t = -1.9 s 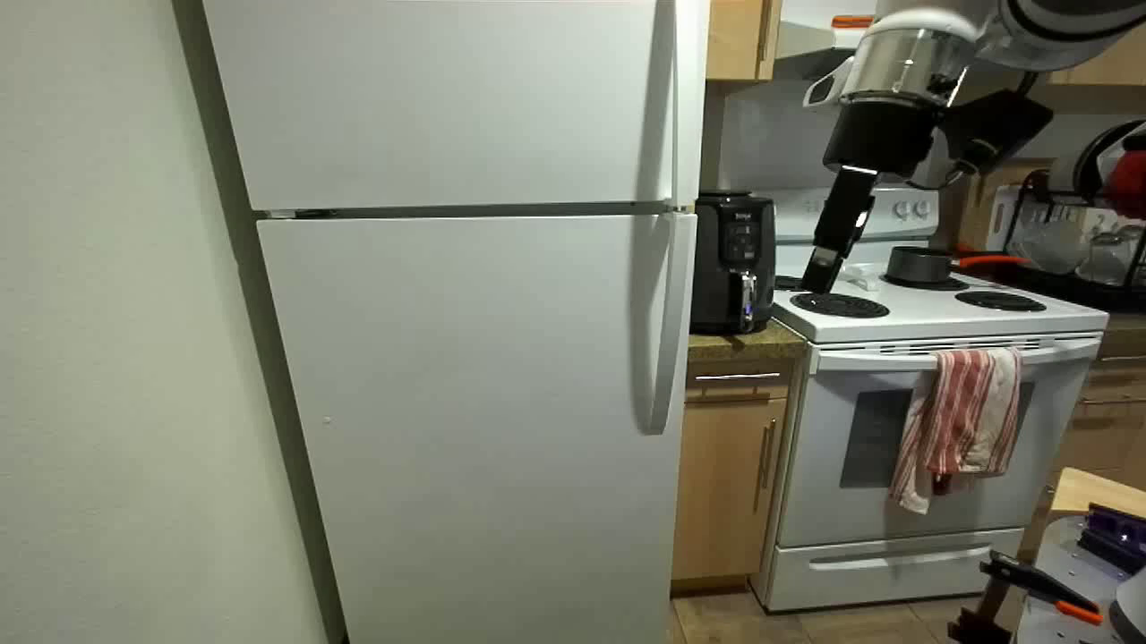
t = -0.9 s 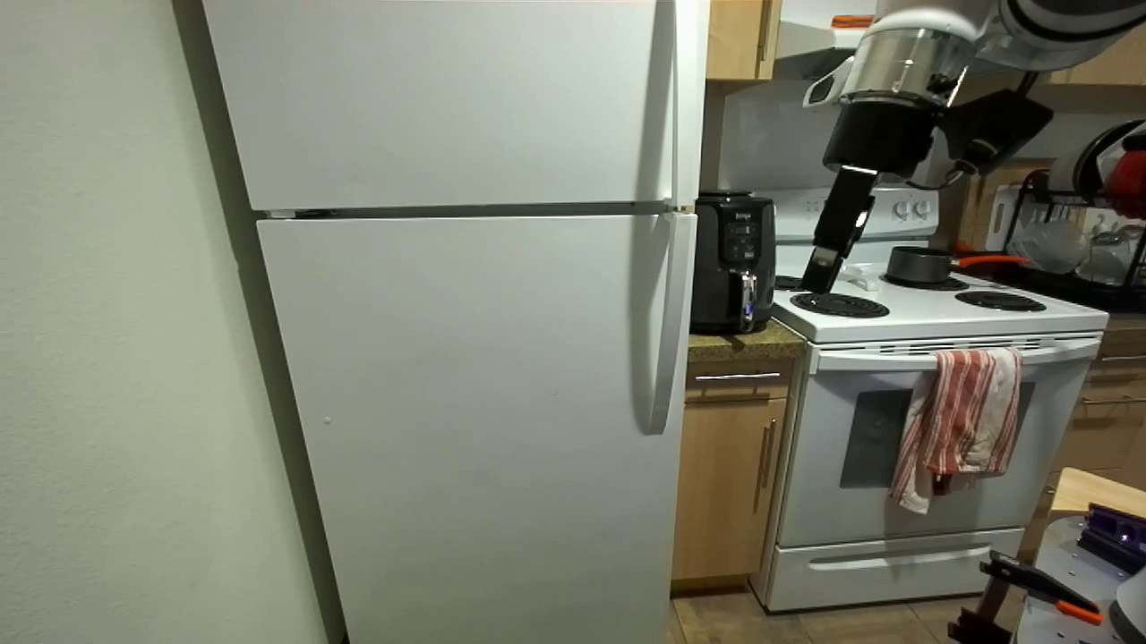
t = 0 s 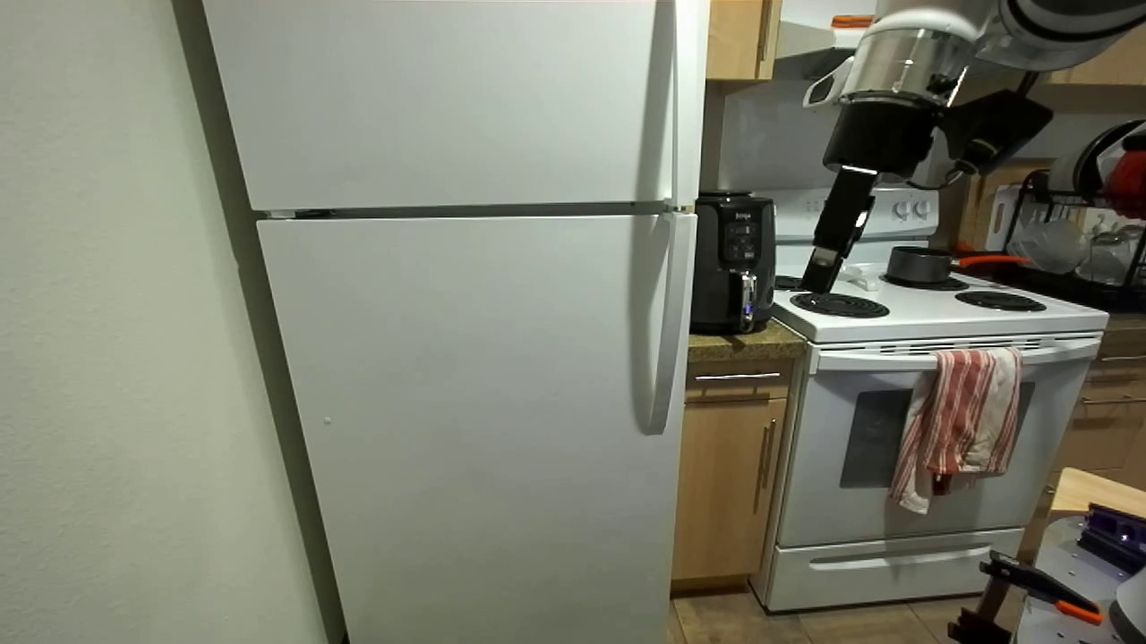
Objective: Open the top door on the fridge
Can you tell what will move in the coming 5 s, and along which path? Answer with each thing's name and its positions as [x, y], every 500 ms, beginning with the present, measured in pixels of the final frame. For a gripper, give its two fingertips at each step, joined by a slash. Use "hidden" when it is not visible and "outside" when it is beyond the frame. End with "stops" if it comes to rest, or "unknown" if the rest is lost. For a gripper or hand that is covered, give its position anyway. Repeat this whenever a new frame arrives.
gripper: [819, 291]/[811, 294] [819, 291]/[811, 294] [819, 291]/[811, 293] [795, 242]/[778, 238] [751, 203]/[727, 199] [721, 179]/[696, 184] [726, 153]/[698, 163] [726, 144]/[696, 157] [713, 156]/[687, 158] [714, 148]/[694, 142] [702, 137]/[689, 124]

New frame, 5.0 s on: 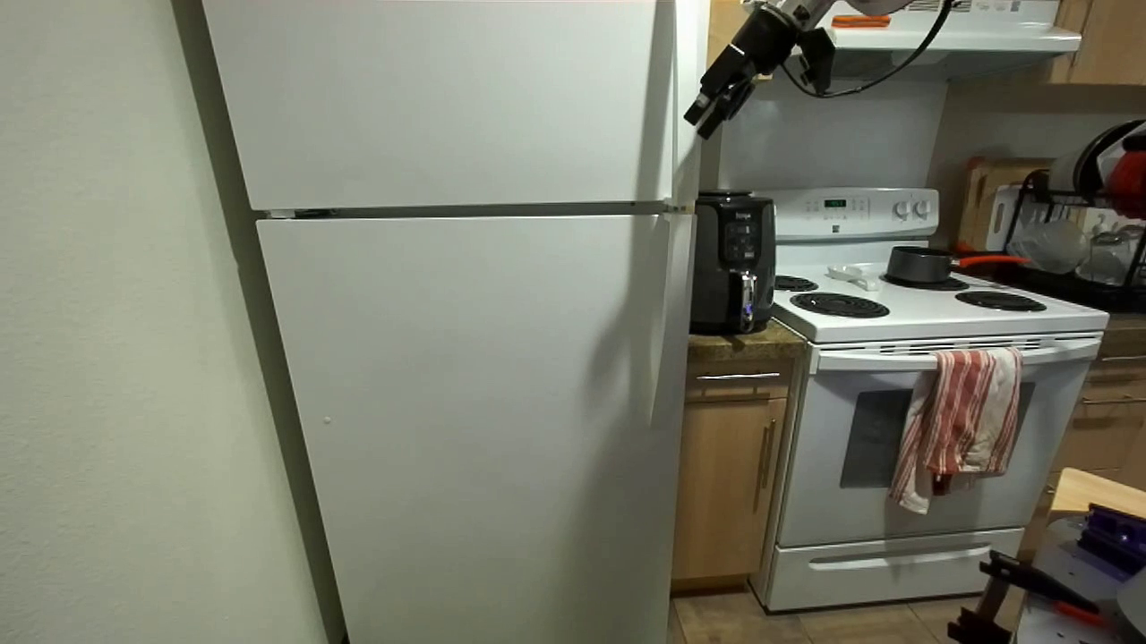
gripper: [702, 137]/[689, 124] [691, 117]/[684, 107] [689, 109]/[684, 100] [679, 124]/[674, 117] [676, 125]/[670, 118] [673, 125]/[666, 116] [671, 125]/[665, 116] [675, 122]/[677, 106] [673, 111]/[686, 96] [672, 110]/[686, 104] [669, 108]/[680, 106]

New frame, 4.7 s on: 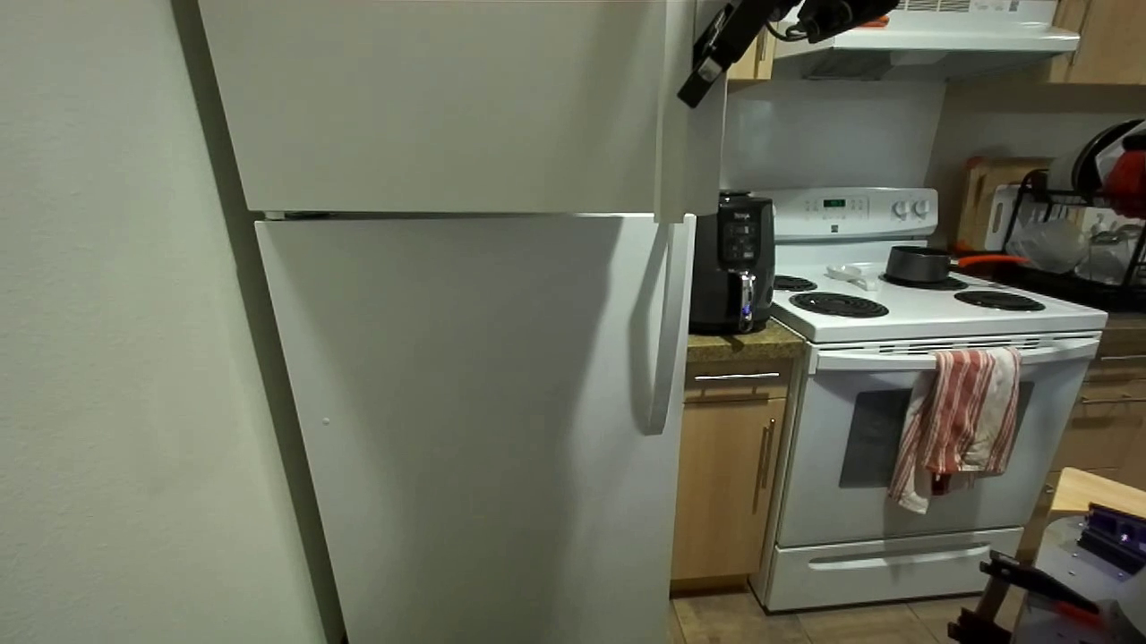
gripper: [671, 109]/[684, 105] [667, 106]/[674, 106] [665, 102]/[663, 107] [655, 94]/[646, 107] [630, 82]/[617, 104] [589, 68]/[575, 89] [619, 75]/[623, 84] [643, 82]/[664, 86] [651, 85]/[681, 90] [660, 88]/[698, 95] [664, 92]/[703, 99]

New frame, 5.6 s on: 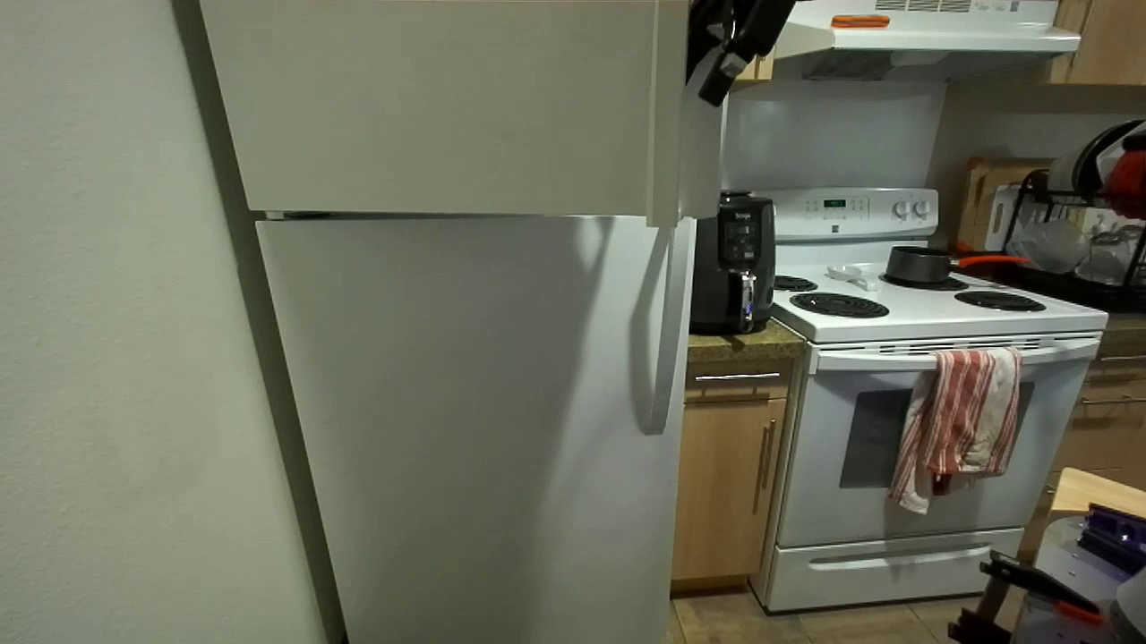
gripper: [671, 97]/[706, 104] [671, 97]/[705, 104] [658, 90]/[700, 103] [655, 86]/[707, 105] [806, 58]/[954, 40] outside outside [977, 13]/[1026, 4] [813, 130]/[789, 131] [756, 140]/[726, 138] [702, 138]/[672, 137]

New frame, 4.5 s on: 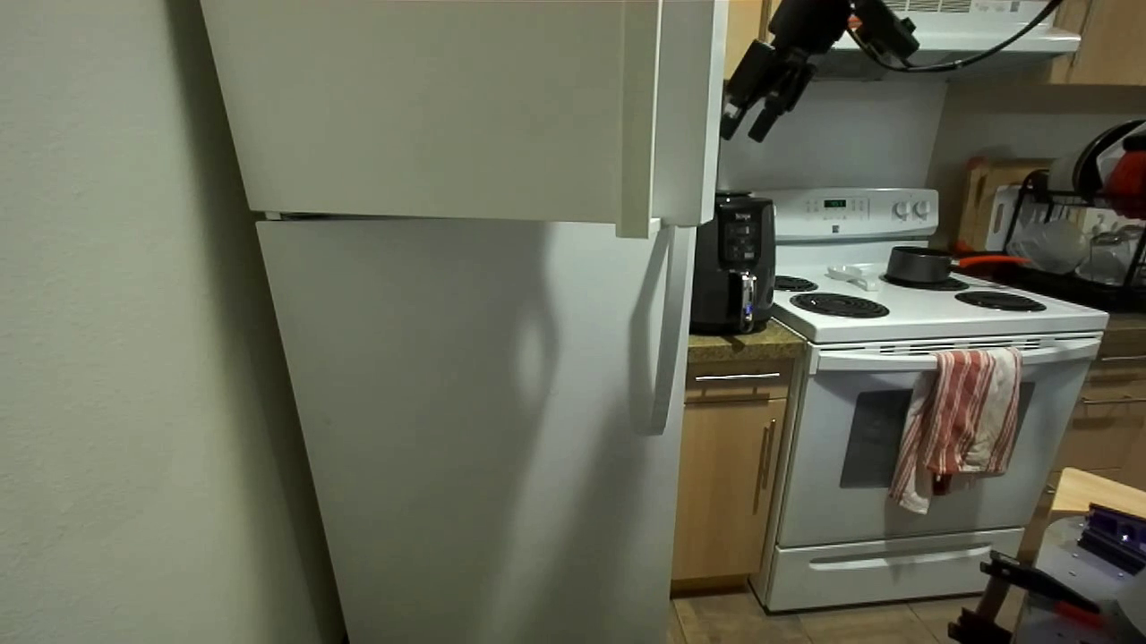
white freezer door: [464, 111] [461, 112] [453, 116] [430, 123] [399, 130] [334, 136] [259, 136] [212, 131] [183, 125] [172, 121] [170, 120]
gripper: [752, 139]/[722, 137] [701, 138]/[671, 137] [681, 140]/[656, 137] [646, 140]/[623, 133] [609, 126]/[586, 114] [567, 106]/[544, 83] [514, 70]/[495, 30] outside outside [585, 58]/outside [586, 60]/outside

